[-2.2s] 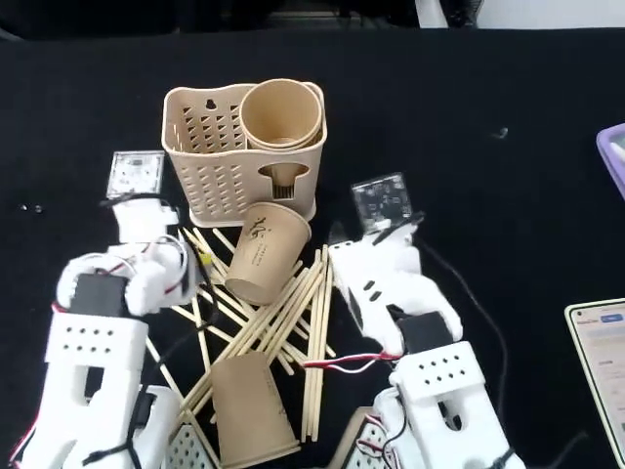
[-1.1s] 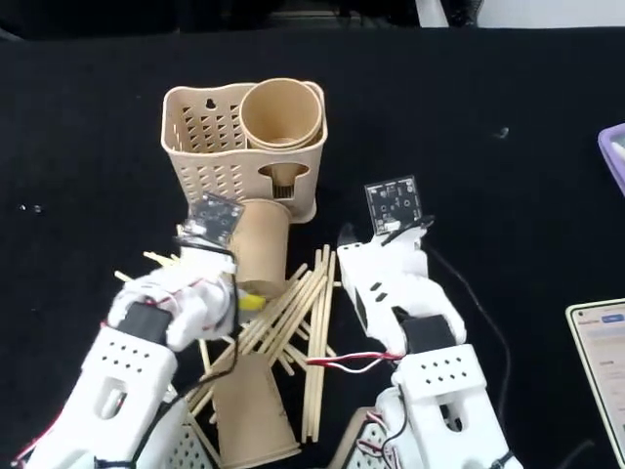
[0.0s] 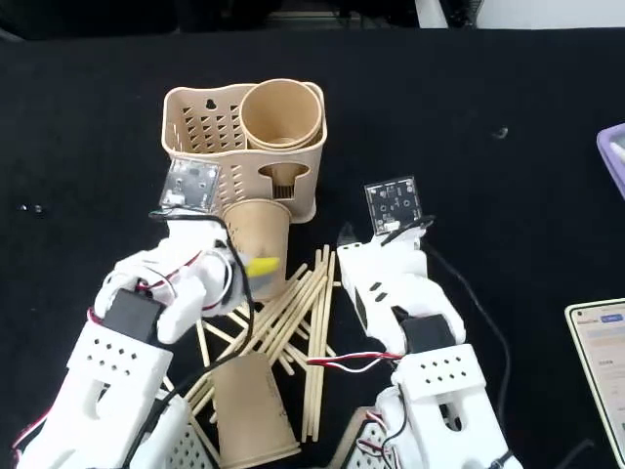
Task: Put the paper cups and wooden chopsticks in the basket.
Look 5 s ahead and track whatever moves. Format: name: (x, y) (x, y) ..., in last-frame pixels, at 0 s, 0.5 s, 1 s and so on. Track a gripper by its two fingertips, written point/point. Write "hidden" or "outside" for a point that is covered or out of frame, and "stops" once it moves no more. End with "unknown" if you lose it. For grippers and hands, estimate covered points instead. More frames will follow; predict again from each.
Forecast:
brown paper cup: (258, 248) (258, 248) (259, 247) (257, 243) (254, 240) (252, 237) (252, 237) (252, 237) (252, 237) (252, 237) (245, 240)
left gripper: (280, 262)/(220, 250) (292, 262)/(227, 252) (295, 261)/(233, 254) (262, 259)/(210, 253) (220, 256)/(179, 253) (191, 260)/(160, 258) (161, 271)/(131, 270) (128, 273)/(94, 276) (144, 274)/(106, 274) (141, 269)/(113, 281) (144, 268)/(116, 281)
right gripper: (346, 224)/(353, 225) (346, 224)/(353, 225) (346, 224)/(353, 225) (346, 224)/(353, 225) (346, 224)/(353, 225) (322, 234)/(330, 234) (281, 249)/(305, 244) (273, 247)/(320, 238) (273, 250)/(320, 239) (270, 249)/(311, 233) (247, 266)/(288, 244)

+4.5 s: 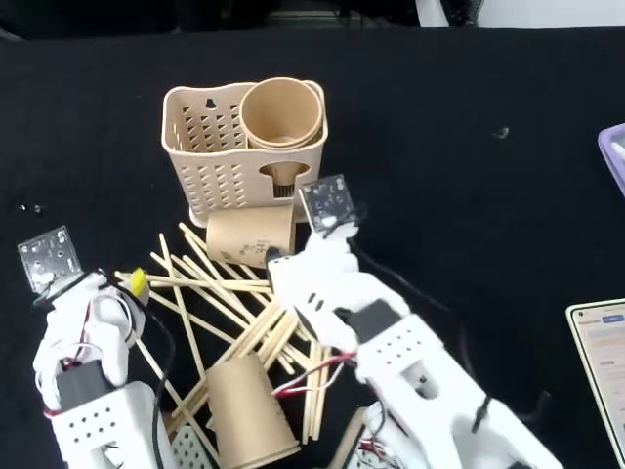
brown paper cup: (252, 237) (245, 240) (228, 250) (253, 240) (382, 237) (407, 257) (389, 228) (349, 171) (310, 115) hidden hidden
right gripper: (270, 249)/(311, 233) (247, 266)/(288, 244) (231, 281)/(262, 256) (256, 271)/(269, 259) (375, 259)/(387, 250) (397, 269)/(409, 259) (375, 243)/(388, 233) (338, 192)/(351, 182) (302, 140)/(314, 130) (273, 120)/(294, 105) (250, 120)/(284, 97)

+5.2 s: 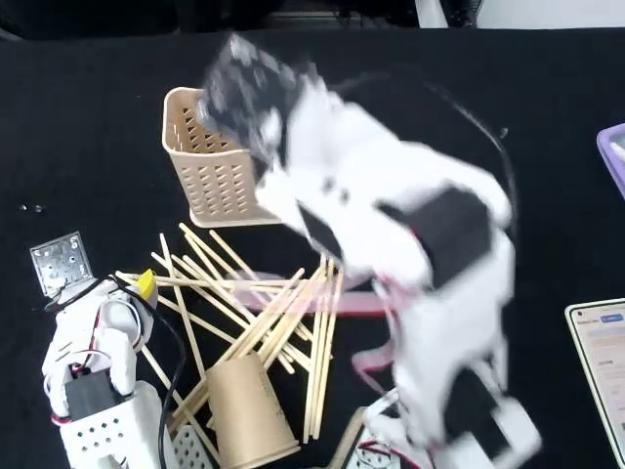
nested brown paper cups: (249, 412) (249, 412) (249, 412) (237, 406) (212, 401) (208, 401) (220, 402) (232, 403) (265, 281) (281, 166) (278, 112)
pile of wooden chopsticks: (237, 319) (237, 319) (237, 319) (237, 315) (229, 310) (226, 309) (229, 311) (232, 314) (235, 319) stops
left gripper: (150, 269)/(120, 281) (150, 269)/(120, 281) (120, 269)/(96, 284) (103, 263)/(83, 283) (101, 260)/(81, 281) (101, 260)/(81, 281) (101, 261)/(82, 281) (101, 262)/(82, 281) (110, 262)/(89, 281) (116, 263)/(94, 281) (116, 263)/(94, 281)
right gripper: (259, 156)/(291, 137) (266, 352)/(281, 329) (259, 415)/(263, 382) (246, 434)/(248, 403) (240, 408)/(246, 384) (245, 391)/(253, 371) (252, 389)/(259, 371) (259, 387)/(265, 371) (292, 258)/(303, 242) (311, 138)/(324, 126) (307, 82)/(321, 75)

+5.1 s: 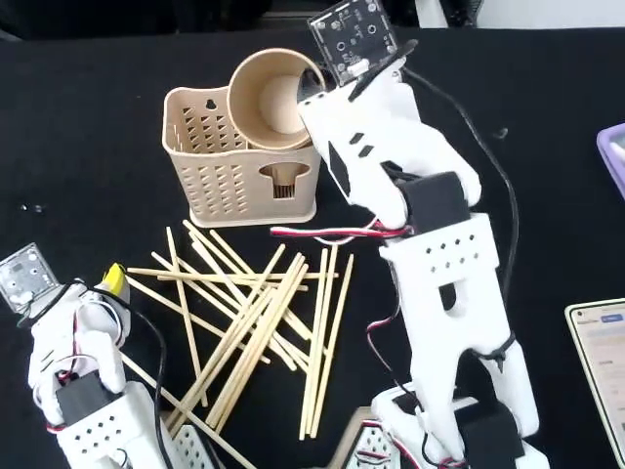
right gripper: (307, 70)/(320, 64) (303, 58)/(328, 55) (300, 46)/(335, 46) (312, 70)/(358, 68) (315, 188)/(358, 174) (292, 304)/(322, 281) (304, 321)/(336, 300) (308, 323)/(339, 303) (304, 326)/(337, 305) (303, 332)/(337, 313) (305, 336)/(335, 321)

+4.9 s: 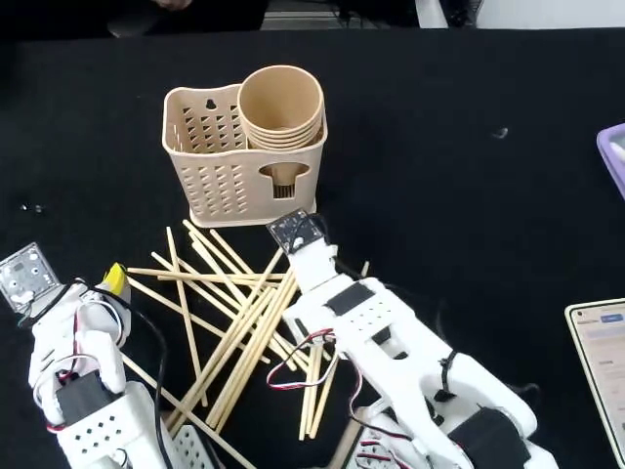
wooden chopstick: (338, 349) (353, 347) (359, 339) stops
wooden chopstick: (321, 340) (330, 337) (363, 299) (367, 275) (363, 272) hidden hidden (342, 263) stops
wooden chopstick: (313, 345) (323, 337) (347, 290) (356, 270) (356, 269) hidden hidden (349, 276) (346, 276) (343, 271) (344, 270)
right gripper: (304, 337)/(338, 320) (313, 319)/(330, 311) (336, 254)/(354, 249) (345, 249)/(362, 244) (345, 264)/(360, 257) (347, 252)/(363, 246) (347, 261)/(364, 252) (343, 284)/(362, 267) (338, 284)/(362, 265) (335, 281)/(360, 262) (334, 276)/(360, 257)

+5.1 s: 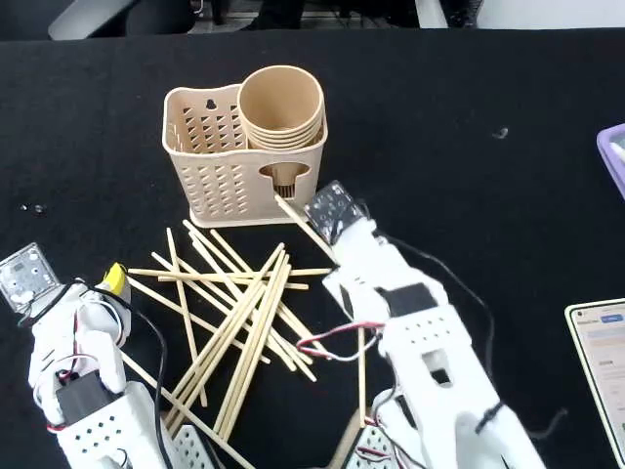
wooden chopstick: (361, 336) (361, 336) (361, 336) (361, 336) (361, 336) (361, 336) (361, 336) (360, 337) (355, 340) (351, 344) (351, 344)
wooden chopstick: (342, 263) (342, 263) (342, 259) (341, 260) (361, 271) (381, 282) (401, 293) (406, 303) (407, 300) (407, 297) (407, 228)
wooden chopstick: (343, 269) (340, 267) (338, 260) (338, 263) (363, 277) (388, 291) (413, 306) (409, 311) (409, 306) (408, 301) (408, 237)
right gripper: (335, 276)/(360, 258) (336, 276)/(356, 261) (341, 272)/(355, 262) (344, 275)/(356, 265) (363, 285)/(375, 275) (382, 295)/(394, 285) (401, 305)/(413, 295) (400, 309)/(412, 300) (397, 300)/(408, 292) (394, 291)/(403, 283) (389, 207)/(405, 201)

